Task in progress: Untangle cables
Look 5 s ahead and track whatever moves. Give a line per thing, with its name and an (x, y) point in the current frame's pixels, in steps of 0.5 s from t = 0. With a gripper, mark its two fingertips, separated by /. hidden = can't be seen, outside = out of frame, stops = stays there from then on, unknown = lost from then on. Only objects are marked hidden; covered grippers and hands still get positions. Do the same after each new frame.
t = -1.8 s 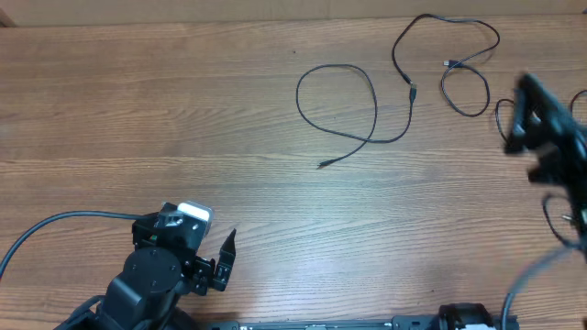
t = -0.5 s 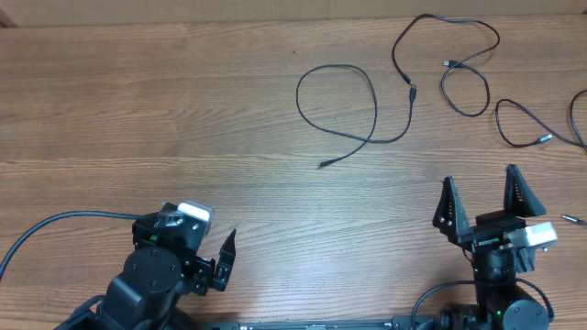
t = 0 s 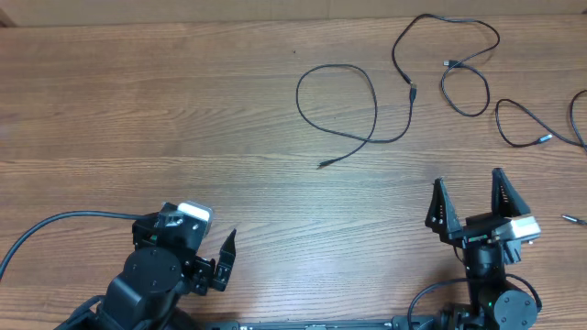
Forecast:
robot's left gripper: (178, 211)/(233, 233) (178, 211)/(233, 233) (178, 211)/(233, 233) (178, 211)/(233, 233) (178, 211)/(233, 233) (178, 211)/(233, 233) (175, 211)/(230, 231) (125, 181)/(184, 173) (105, 147)/(170, 143) (111, 142)/(182, 153) (127, 171)/(197, 183)
robot's right gripper: (441, 180)/(495, 169) (434, 179)/(483, 171) (425, 184)/(469, 180) (443, 180)/(491, 185) (449, 179)/(497, 186) stops

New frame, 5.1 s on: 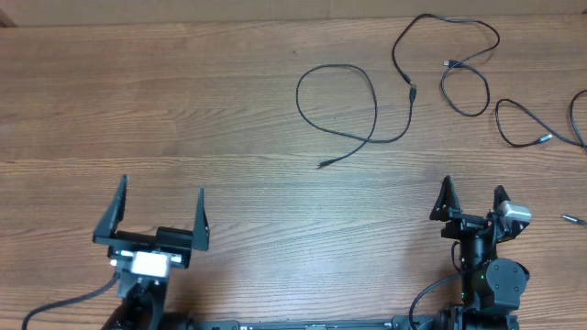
robot's left gripper: (130, 176)/(200, 189) (156, 179)/(218, 196) (169, 180)/(220, 196) (150, 191)/(201, 195) (147, 193)/(198, 194) (148, 195)/(198, 192) stops

